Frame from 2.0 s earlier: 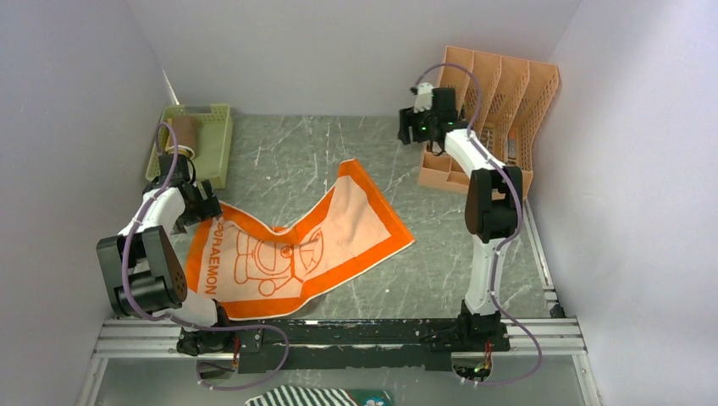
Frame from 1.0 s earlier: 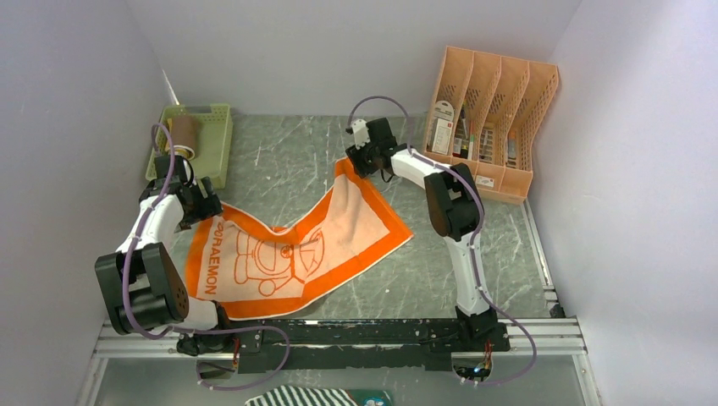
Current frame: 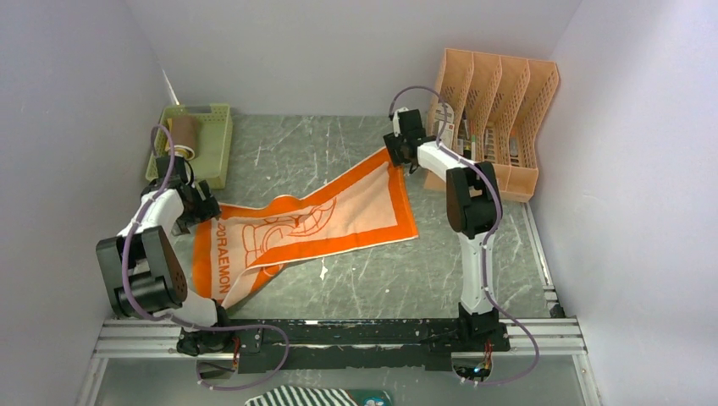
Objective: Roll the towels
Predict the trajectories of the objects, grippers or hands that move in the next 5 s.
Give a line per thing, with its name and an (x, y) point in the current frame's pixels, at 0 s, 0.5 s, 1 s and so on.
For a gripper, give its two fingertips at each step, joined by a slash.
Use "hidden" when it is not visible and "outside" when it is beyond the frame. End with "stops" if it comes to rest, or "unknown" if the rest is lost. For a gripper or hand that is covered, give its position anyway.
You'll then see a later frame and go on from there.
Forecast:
robot's left gripper: (189, 231)/(215, 218) (177, 214)/(201, 203) (174, 209)/(198, 197) (172, 206)/(196, 193) (173, 205)/(194, 194) (183, 214)/(202, 204) (203, 221)/(217, 214) (204, 212)/(216, 206) (209, 211)/(217, 208) (202, 213)/(202, 213) (178, 210)/(178, 210)
robot's right gripper: (398, 160)/(416, 153) (383, 161)/(400, 154) (326, 183)/(340, 175) (327, 199)/(339, 193) (366, 179)/(378, 178) (379, 173)/(394, 174) (388, 172)/(404, 174) (387, 173)/(403, 175) (388, 173)/(404, 175) (390, 172)/(406, 173) (388, 141)/(407, 137)

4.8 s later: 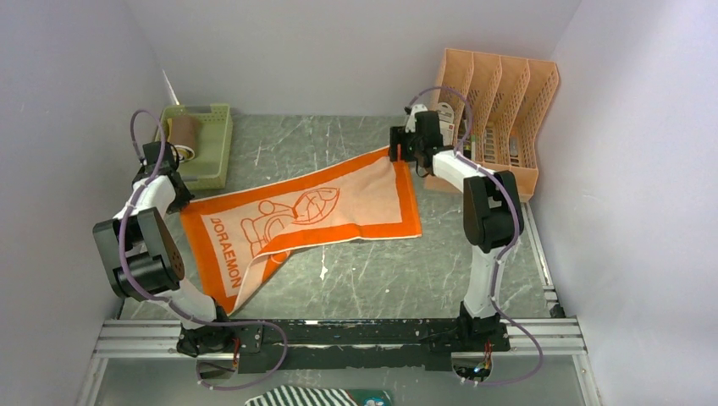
orange Doraemon towel: (296, 215) (296, 215) (294, 214) (290, 206) (288, 182) (289, 179) (303, 212) (302, 222) (297, 208) (297, 200) (299, 202)
robot's left gripper: (179, 210)/(179, 210) (180, 209)/(180, 209) (179, 208)/(179, 208) (167, 180)/(167, 180) (139, 146)/(139, 146) (118, 164)/(118, 164) (121, 186)/(121, 186) (157, 191)/(157, 191) (154, 168)/(154, 168) (165, 179)/(165, 179) (179, 191)/(179, 191)
robot's right gripper: (389, 153)/(409, 151) (390, 155)/(404, 151) (393, 148)/(394, 148) (401, 143)/(402, 143) (410, 111)/(411, 111) (430, 108)/(431, 107) (435, 115)/(436, 115) (409, 149)/(410, 149) (402, 121)/(403, 121) (400, 128)/(401, 128) (399, 132)/(400, 132)

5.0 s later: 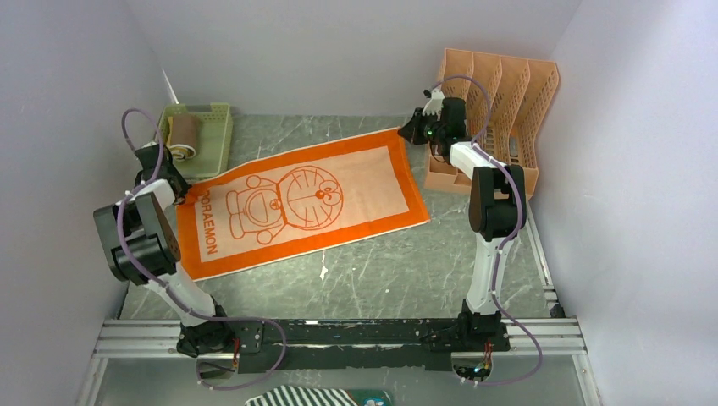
orange Doraemon towel: (300, 202) (298, 202) (295, 203) (302, 214) (307, 218) (307, 221) stops
robot's left gripper: (180, 191)/(180, 191) (181, 174)/(181, 174) (164, 165)/(164, 165) (163, 207)/(163, 207) (174, 235)/(174, 235) (190, 268)/(190, 268) (178, 268)/(178, 268) (162, 272)/(170, 239) (213, 163)/(240, 169) (197, 193)/(222, 185) (194, 227)/(205, 212)
robot's right gripper: (399, 132)/(400, 132) (399, 135)/(400, 135) (398, 141)/(398, 141) (409, 155)/(410, 155) (415, 182)/(416, 182) (423, 192)/(424, 193) (427, 198)/(428, 198) (431, 200)/(443, 205) (431, 178)/(445, 185) (391, 181)/(405, 184) (386, 193)/(394, 195)

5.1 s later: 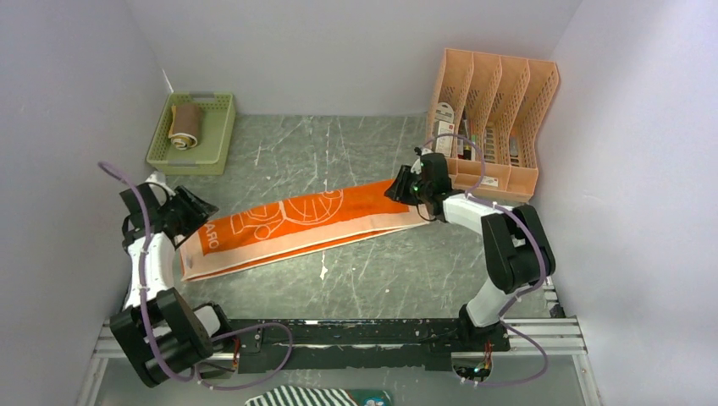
orange Doraemon towel: (303, 224) (303, 224) (302, 222) (298, 216) stops
robot's left gripper: (206, 219)/(216, 208) (193, 231)/(201, 218) (193, 232)/(195, 229) (187, 214)/(187, 214) (171, 198)/(185, 178) (148, 202)/(169, 185) (176, 203)/(199, 194) (197, 211)/(216, 199) (210, 212)/(226, 198) stops
robot's right gripper: (385, 193)/(392, 194) (380, 184)/(383, 184) (386, 184)/(389, 185) (384, 173)/(386, 174) (385, 159)/(389, 160) (378, 156)/(384, 157) (367, 172)/(372, 173) (285, 220)/(288, 218) (284, 219)/(287, 217) (291, 215)/(294, 213) (300, 227)/(305, 223)

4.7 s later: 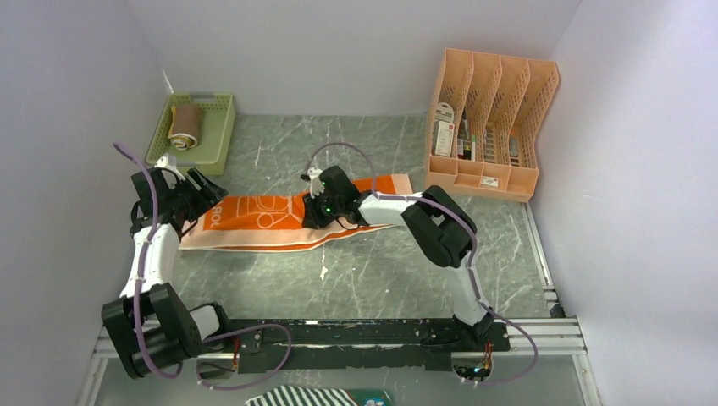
robot's left gripper: (210, 204)/(227, 192) (208, 197)/(224, 183) (201, 204)/(217, 193) (193, 210)/(207, 199) (178, 213)/(191, 199) (189, 194)/(209, 179) (208, 207)/(227, 193) (211, 206)/(230, 192) stops
robot's right gripper: (304, 226)/(306, 224) (285, 217)/(290, 213) (307, 196)/(313, 192) (377, 186)/(383, 186) (381, 171)/(388, 170) (301, 226)/(308, 210) (300, 232)/(304, 219) (299, 231)/(302, 217) (299, 231)/(302, 218) (302, 225)/(304, 218) (303, 223)/(304, 221)

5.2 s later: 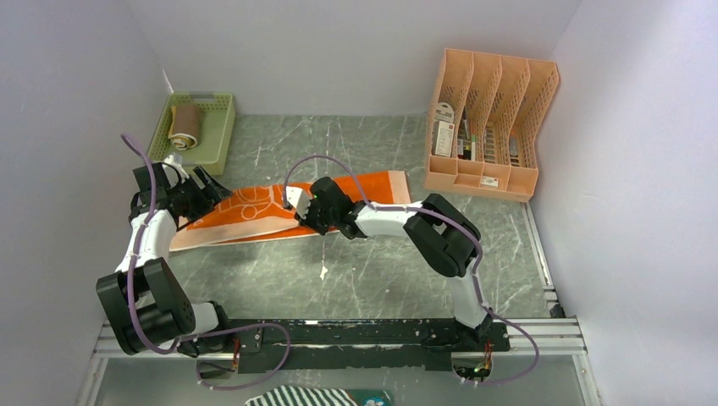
orange Doraemon towel: (292, 209) (292, 210) (292, 210) (291, 210) (289, 210) (288, 210) (287, 210) (283, 209) (268, 204) (281, 203) (310, 200)
robot's left gripper: (214, 207)/(232, 193) (209, 212)/(228, 197) (196, 205)/(209, 193) (187, 223)/(198, 212) (159, 214)/(178, 198) (162, 215)/(180, 206) (163, 215)/(170, 212) (168, 211)/(168, 211) (131, 185)/(131, 185) (209, 169)/(209, 169) (332, 163)/(332, 163)
robot's right gripper: (304, 225)/(305, 224) (307, 233)/(311, 223) (345, 173)/(353, 167) (389, 180)/(397, 180) (395, 178)/(404, 179) (389, 172)/(397, 173) (387, 167)/(396, 167) (389, 168)/(397, 169) (380, 170)/(388, 169) (382, 175)/(391, 174) (392, 164)/(403, 163)

